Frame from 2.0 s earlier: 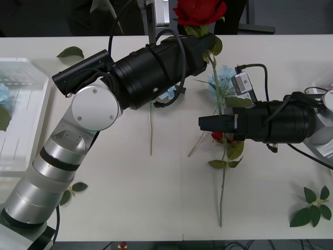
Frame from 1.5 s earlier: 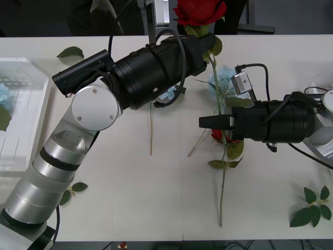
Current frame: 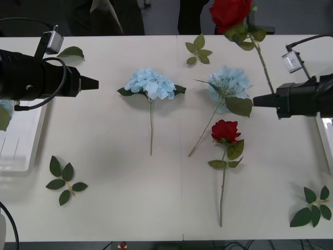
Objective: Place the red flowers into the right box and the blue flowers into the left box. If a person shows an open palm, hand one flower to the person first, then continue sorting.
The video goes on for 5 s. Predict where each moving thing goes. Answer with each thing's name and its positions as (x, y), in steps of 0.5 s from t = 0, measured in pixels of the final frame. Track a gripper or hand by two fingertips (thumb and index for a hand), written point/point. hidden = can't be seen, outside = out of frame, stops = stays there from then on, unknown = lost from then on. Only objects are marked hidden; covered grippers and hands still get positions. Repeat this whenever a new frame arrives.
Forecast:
red rose: (242, 34) (323, 20) hidden hidden hidden (295, 10) (258, 6) hidden hidden hidden hidden
left gripper: (99, 85)/(98, 83) (129, 101)/(126, 98) (156, 116)/(147, 112) stops
right gripper: (253, 101)/(253, 103) outside outside outside outside (267, 31)/(268, 33) (229, 18)/(229, 20) (202, 10)/(203, 12) (189, 9)/(190, 11) (184, 14)/(188, 13) (179, 23)/(187, 17)
person's hand: outside (169, 4)/(180, 11) (147, 1)/(151, 29) (150, 1)/(154, 31) (153, 1)/(157, 32) (155, 1)/(159, 30) (162, 1)/(168, 24) (180, 3)/(192, 11) (190, 3)/(201, 5) outside outside

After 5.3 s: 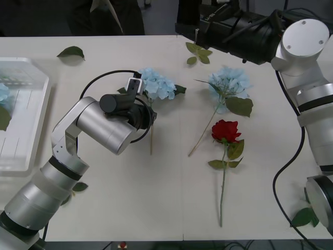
blue hydrangea: (151, 97) (151, 97) (151, 97) (150, 98) (149, 98) (79, 70) (8, 42) (7, 68) (5, 94) (4, 116) (5, 119)
left gripper: (156, 116)/(146, 112) (157, 115)/(147, 112) (154, 114)/(146, 111) (150, 112)/(144, 110) (146, 111)/(143, 110) outside outside outside outside outside (5, 101)/(4, 97)
right gripper: (175, 28)/(186, 19) (221, 54)/(224, 51) (236, 84)/(238, 83) (244, 114)/(245, 114) (251, 145)/(253, 146) (234, 157)/(238, 156) (217, 169)/(224, 166) (215, 166)/(225, 163) (214, 163)/(227, 160) (213, 160)/(228, 158) (219, 158)/(223, 157)

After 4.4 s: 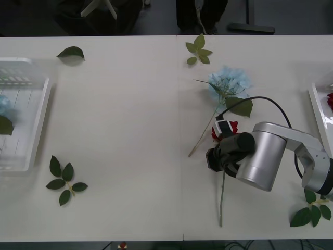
red rose: (226, 156) (221, 155) (255, 127) (313, 80) hidden hidden hidden hidden hidden hidden hidden
left gripper: outside (5, 101)/(4, 97) (45, 107)/(44, 104) (112, 119)/(110, 117) (137, 122)/(131, 109) (134, 116)/(120, 85) (129, 112)/(116, 81) (126, 110)/(112, 80) stops
right gripper: (212, 160)/(228, 158) (217, 159)/(224, 157) (256, 135)/(259, 133) (317, 96)/(319, 94) outside outside outside outside (302, 95)/(303, 93) (258, 95)/(260, 92) (222, 102)/(229, 103)

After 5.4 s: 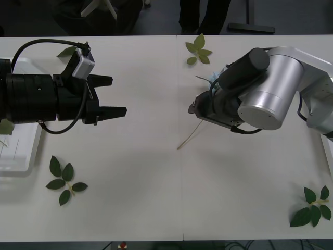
blue hydrangea: (223, 98) (223, 98) (223, 97) (224, 97) (224, 97) (222, 96) (214, 82) (199, 36) (177, 18) (171, 26) (172, 26)
left gripper: (126, 111)/(112, 81) (126, 116)/(111, 85) (125, 116)/(111, 86) (125, 116)/(111, 86) (125, 116)/(111, 86) (125, 116)/(111, 86) (125, 116)/(111, 86) (126, 116)/(112, 86) (129, 114)/(115, 85) (140, 106)/(125, 82) (155, 98)/(137, 77)
right gripper: (189, 110)/(209, 119) (187, 106)/(211, 119) (189, 103)/(213, 117) (195, 102)/(219, 116) (202, 101)/(223, 113) (210, 105)/(216, 109) (206, 95)/(209, 97) (193, 51)/(195, 52) (169, 19)/(171, 19) (162, 10)/(163, 11) (160, 35)/(161, 37)

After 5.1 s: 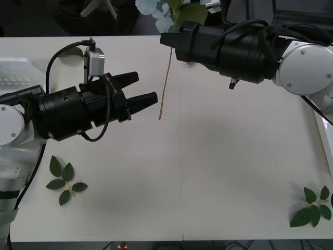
blue hydrangea: (172, 26) (169, 26) (168, 26) (167, 26) (149, 24) (102, 22) (25, 23) hidden hidden (19, 19) (77, 20)
left gripper: (157, 97)/(138, 77) (180, 111)/(160, 90) (188, 107)/(178, 96) (185, 99)/(182, 96) (166, 96)/(164, 93) (117, 90)/(114, 88) (39, 85)/(37, 83) outside outside (41, 85)/(39, 83) (98, 69)/(95, 67)
right gripper: (160, 39)/(161, 41) (157, 39)/(158, 41) (156, 40)/(157, 42) (155, 40)/(159, 40) (150, 41)/(164, 40) (152, 42)/(173, 39) (185, 47)/(197, 41) (199, 57)/(208, 45) (201, 59)/(209, 45) stops
person's hand: outside outside outside outside outside outside (140, 2)/(149, 14) (139, 1)/(143, 20) (129, 1)/(132, 18) (113, 1)/(114, 12) (108, 1)/(106, 8)

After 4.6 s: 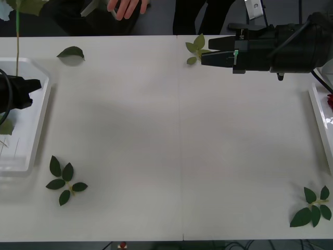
blue hydrangea: (19, 19) (91, 21) (102, 18) (112, 15) (116, 11) (118, 8) (118, 8) (120, 8) hidden hidden hidden
left gripper: (41, 85)/(39, 83) (112, 65)/(109, 63) (121, 52)/(119, 49) (129, 39)/(126, 37) (130, 30)/(127, 28) (131, 22)/(128, 20) (131, 20)/(126, 17) (139, 22)/(119, 14) (147, 24)/(113, 9) (126, 38)/(98, 24) (96, 57)/(78, 44)
right gripper: (201, 59)/(209, 44) (201, 61)/(208, 45) (195, 54)/(204, 45) (190, 49)/(202, 45) stops
person's hand: (109, 1)/(110, 10) (108, 1)/(105, 8) (100, 3)/(108, 8) (96, 5)/(112, 8) (107, 3)/(120, 6) (115, 2)/(125, 4) (115, 2)/(124, 5) (117, 1)/(125, 4) outside outside outside

